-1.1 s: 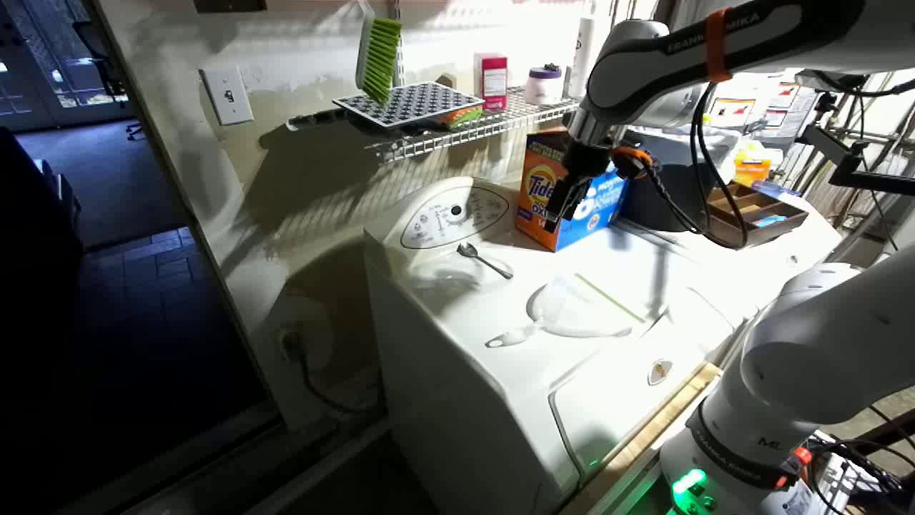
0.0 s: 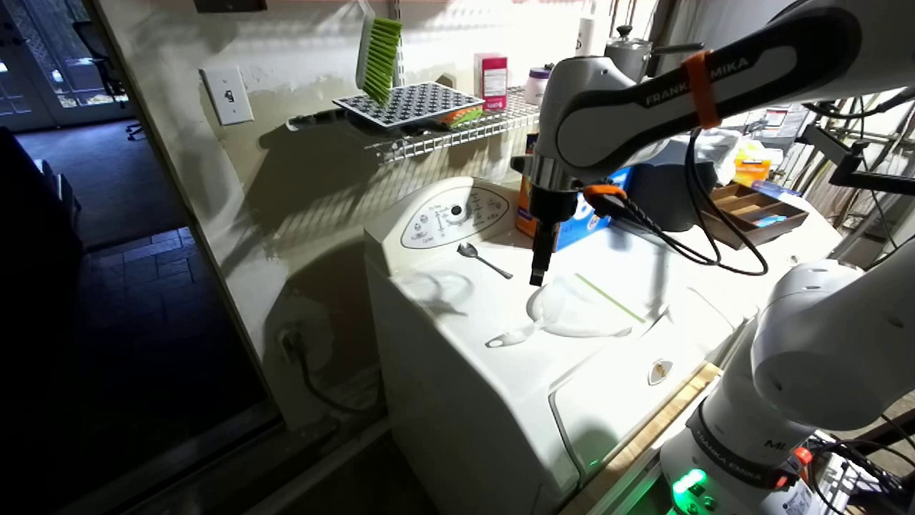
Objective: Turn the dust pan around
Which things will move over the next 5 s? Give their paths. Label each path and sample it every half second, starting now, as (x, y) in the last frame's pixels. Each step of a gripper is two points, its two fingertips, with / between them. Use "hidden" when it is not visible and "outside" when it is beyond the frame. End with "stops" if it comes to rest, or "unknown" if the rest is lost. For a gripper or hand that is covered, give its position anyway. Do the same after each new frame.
translucent white dustpan with green edge: (576, 308) (576, 308) (576, 308) (576, 308) (576, 308) (576, 308) (576, 308) (577, 307) (580, 302) (580, 295) (570, 275)
gripper: (539, 260)/(536, 283) (545, 273)/(550, 304) (543, 283)/(551, 315) (538, 308)/(550, 341) (537, 320)/(550, 353) (524, 319)/(537, 352) (518, 318)/(530, 351) (519, 328)/(526, 348) (518, 319)/(522, 333) (517, 281)/(518, 294) (517, 243)/(518, 255)

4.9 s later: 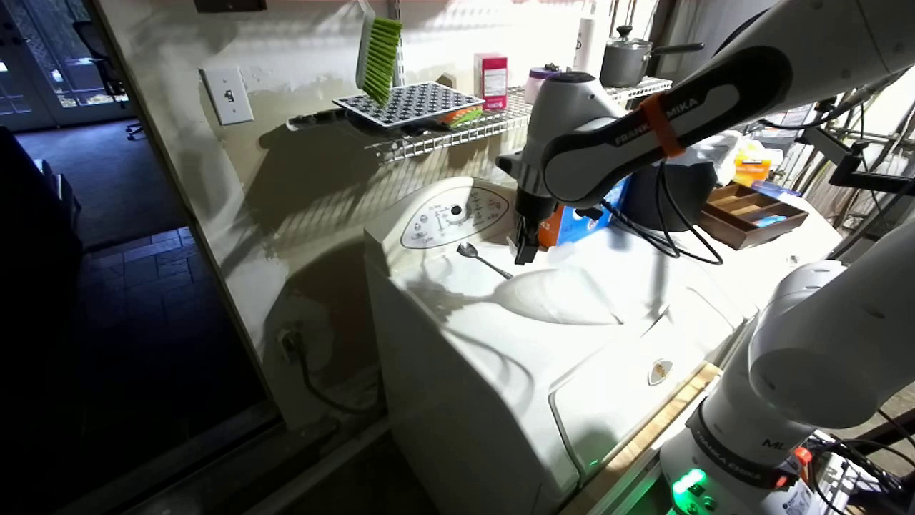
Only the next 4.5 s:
translucent white dustpan with green edge: (572, 279) (564, 264) (553, 259) (541, 264) (536, 278) (531, 285) (525, 287) (521, 290) stops
gripper: (518, 251)/(519, 264) (517, 229)/(518, 240) (521, 207)/(523, 218) (528, 200)/(532, 210) (542, 207)/(548, 215) (557, 219)/(561, 225) (570, 245)/(572, 251) (580, 268)/(580, 273) (592, 274)/(591, 280) (592, 247)/(590, 263)

